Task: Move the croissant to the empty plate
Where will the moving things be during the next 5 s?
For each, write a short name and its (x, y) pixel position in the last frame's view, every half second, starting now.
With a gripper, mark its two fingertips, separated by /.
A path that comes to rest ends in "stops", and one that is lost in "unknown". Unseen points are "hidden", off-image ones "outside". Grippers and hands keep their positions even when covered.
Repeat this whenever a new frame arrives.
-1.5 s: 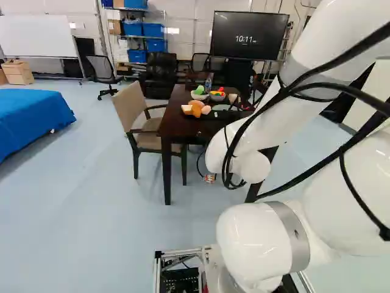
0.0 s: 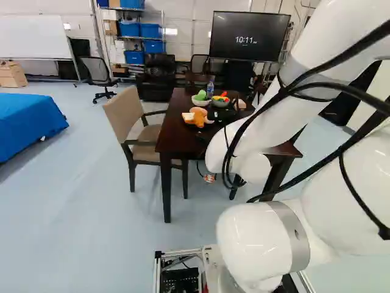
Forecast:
robot's right gripper: (201, 134)/(228, 134) (201, 129)/(227, 129) (200, 124)/(226, 124) (199, 121)/(224, 121) (198, 119)/(223, 119) (196, 117)/(220, 117) (194, 115)/(217, 115) (193, 113)/(216, 113) (193, 113)/(215, 113) (192, 114)/(214, 114) (190, 114)/(212, 114)

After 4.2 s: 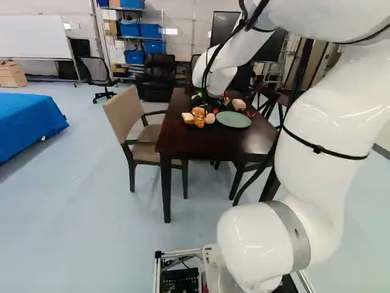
robot's right gripper: (192, 113)/(215, 113) (192, 114)/(213, 115) (190, 116)/(211, 116) (190, 120)/(210, 120) (190, 120)/(210, 120) (190, 120)/(210, 120) (191, 120)/(208, 120) (193, 119)/(206, 120) (195, 120)/(203, 120) stops

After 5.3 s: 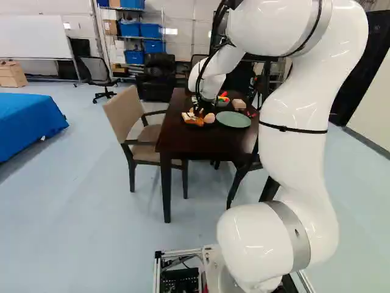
golden brown croissant: (199, 118) (201, 116) (205, 113) (213, 109) (222, 106) (228, 106) (229, 108) (231, 112) (232, 116) (231, 118) (231, 119)
robot's right gripper: (197, 118)/(201, 118) (199, 115)/(204, 115) (203, 112)/(207, 113) (210, 108)/(215, 109) (219, 105)/(224, 106) (226, 106)/(231, 106) (226, 107)/(231, 108) (229, 112)/(234, 113) (230, 116)/(234, 117) (230, 118)/(234, 119) (224, 116)/(240, 119)

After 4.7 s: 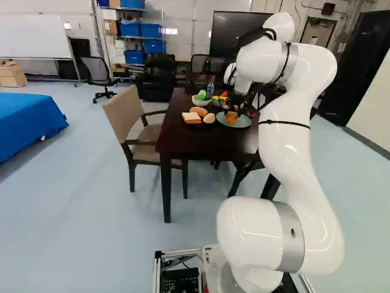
robot's right gripper: (228, 118)/(235, 119) (223, 115)/(242, 118) (223, 115)/(242, 118) (225, 112)/(245, 115) (224, 108)/(245, 111) (223, 108)/(244, 111) (222, 109)/(243, 111) (219, 110)/(240, 112) (215, 112)/(236, 114) (210, 116)/(232, 117) (206, 122)/(229, 123)

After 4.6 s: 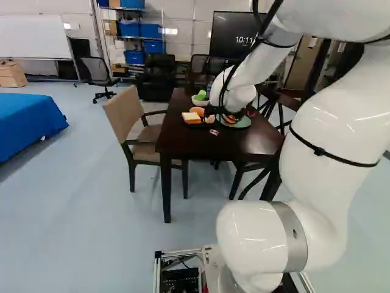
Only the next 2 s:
robot's right gripper: (209, 117)/(231, 118) (205, 123)/(229, 124) (203, 128)/(228, 128) (202, 132)/(227, 132) (201, 134)/(228, 134)

